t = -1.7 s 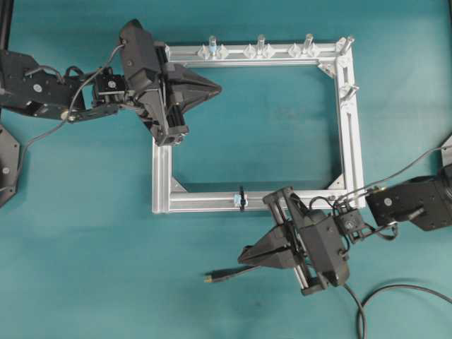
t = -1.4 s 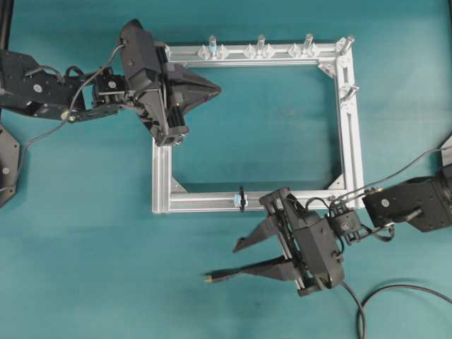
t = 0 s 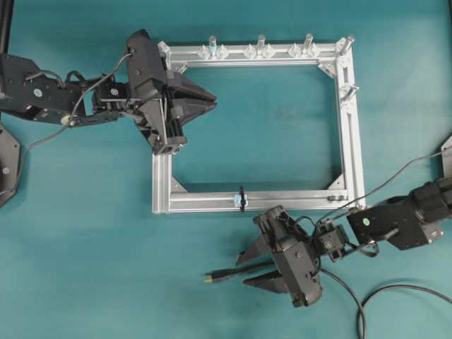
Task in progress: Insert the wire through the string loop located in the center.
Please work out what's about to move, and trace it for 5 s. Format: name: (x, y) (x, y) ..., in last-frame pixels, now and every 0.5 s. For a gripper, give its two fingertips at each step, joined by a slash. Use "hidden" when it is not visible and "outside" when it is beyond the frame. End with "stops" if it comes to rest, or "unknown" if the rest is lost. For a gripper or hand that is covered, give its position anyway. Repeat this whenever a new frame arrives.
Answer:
black USB cable: (342, 285) (342, 285) (343, 285) (343, 285) (347, 284) (354, 281) (358, 279) (369, 272) (376, 267) (381, 263) (387, 259)
robot's left gripper: (212, 96)/(216, 109) (212, 98)/(216, 111) (213, 99)/(216, 113) (213, 100)/(216, 113) (213, 102)/(216, 116) (214, 105)/(217, 119) stops
robot's right gripper: (247, 292)/(236, 267) (248, 288)/(238, 265) (248, 280)/(246, 274) (249, 279)/(246, 273) (251, 278)/(249, 272) (265, 272)/(262, 266) (272, 268)/(269, 262) (284, 252)/(282, 246) (306, 215)/(304, 209) (312, 200)/(311, 194) (312, 199)/(311, 193)

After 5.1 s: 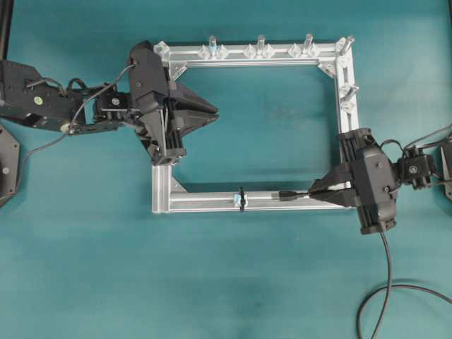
black USB cable: (388, 258) (388, 258) (385, 257) (371, 255) (352, 252) (341, 250) stops
robot's left gripper: (214, 108)/(217, 122) (214, 108)/(217, 122) (214, 108)/(217, 122) (214, 109)/(217, 122) (213, 116)/(215, 129) (212, 118)/(215, 132) (213, 126)/(215, 140) (208, 188)/(207, 202) (205, 200)/(203, 215) (208, 186)/(203, 226) (223, 183)/(220, 228)
robot's right gripper: (312, 199)/(311, 193) (314, 199)/(312, 192) (313, 199)/(311, 193) (287, 199)/(286, 193) (261, 200)/(260, 194) (246, 201)/(245, 195) stops

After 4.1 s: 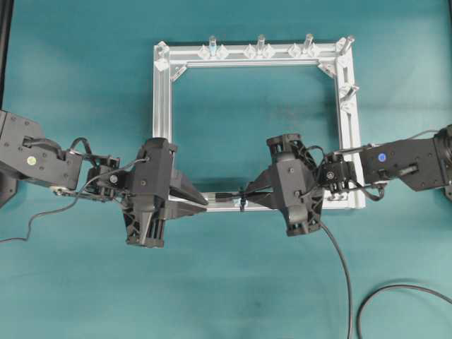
black USB cable: (339, 250) (339, 250) (339, 250) (338, 250) (335, 249) (334, 249) (334, 249) (336, 249) (324, 249) (303, 249) (284, 250)
robot's left gripper: (205, 201)/(203, 215) (211, 180)/(206, 226) (223, 185)/(220, 229) (223, 181)/(220, 224) (222, 183)/(221, 207) (220, 188)/(219, 202) (220, 189)/(219, 203) (220, 189)/(219, 202) (213, 188)/(213, 202) (184, 184)/(183, 198) (149, 181)/(148, 194)
robot's right gripper: (245, 201)/(244, 195) (245, 201)/(244, 195) (245, 201)/(244, 195) (245, 201)/(244, 195) (243, 201)/(242, 195) (242, 200)/(241, 194) (243, 200)/(242, 194) (248, 218)/(242, 176) (254, 217)/(248, 175) (268, 215)/(262, 173) (275, 216)/(269, 174)

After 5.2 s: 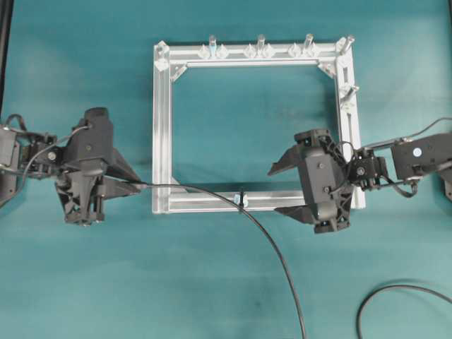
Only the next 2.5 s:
black USB cable: (278, 251) (278, 252) (278, 253) (287, 254) stops
robot's left gripper: (136, 179)/(136, 193) (133, 185)/(133, 198) (131, 190)/(131, 203) (134, 179)/(134, 215) (138, 171)/(136, 208) (120, 150)/(116, 191)
robot's right gripper: (275, 216)/(269, 174) (275, 216)/(269, 174) (275, 216)/(269, 174) (275, 216)/(269, 174) (276, 213)/(270, 170) (290, 209)/(284, 163)

